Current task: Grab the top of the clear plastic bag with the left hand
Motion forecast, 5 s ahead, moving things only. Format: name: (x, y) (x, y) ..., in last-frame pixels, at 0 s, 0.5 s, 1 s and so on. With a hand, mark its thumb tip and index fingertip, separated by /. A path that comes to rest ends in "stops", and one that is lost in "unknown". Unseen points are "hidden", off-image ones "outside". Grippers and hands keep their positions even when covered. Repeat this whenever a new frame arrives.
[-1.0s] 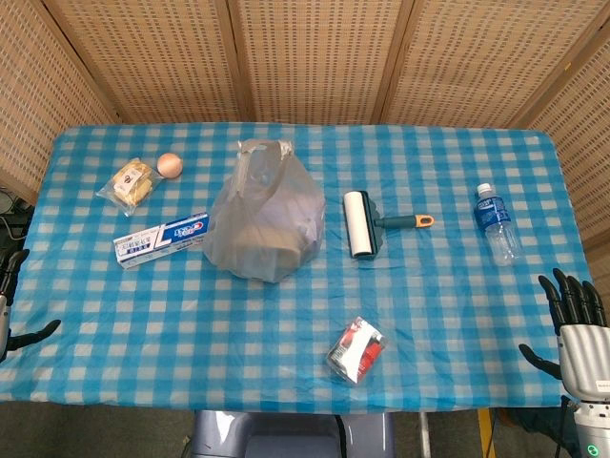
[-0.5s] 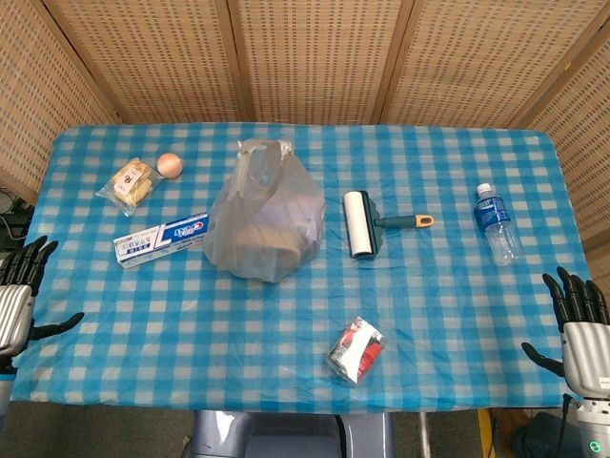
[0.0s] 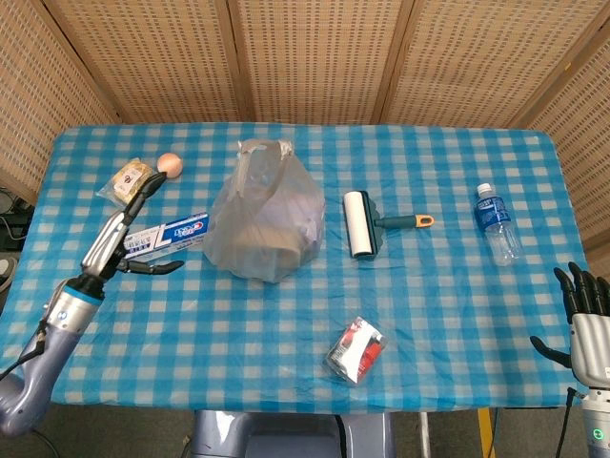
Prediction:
translucent plastic bag: (266, 218) (266, 218) (268, 217) (271, 214) (274, 214) (281, 215) (281, 217) (284, 217) (280, 217) (270, 223) (262, 223)
left robot hand: (183, 262)/(165, 174) (253, 242)/(251, 159) (277, 234)/(278, 152) (297, 214)/(293, 135) (322, 212)/(326, 143) (343, 216)/(353, 177) (335, 209)/(318, 201) (332, 205)/(315, 199) (324, 208)/(304, 201) (313, 224)/(283, 212) (277, 190)/(254, 196)
right robot hand: (532, 338)/(556, 269) (539, 335)/(567, 266) (541, 334)/(568, 266) (540, 334)/(567, 266) (540, 333)/(567, 266) (543, 332)/(570, 264) (542, 333)/(570, 265) (539, 334)/(565, 266) (538, 335)/(562, 266) stops

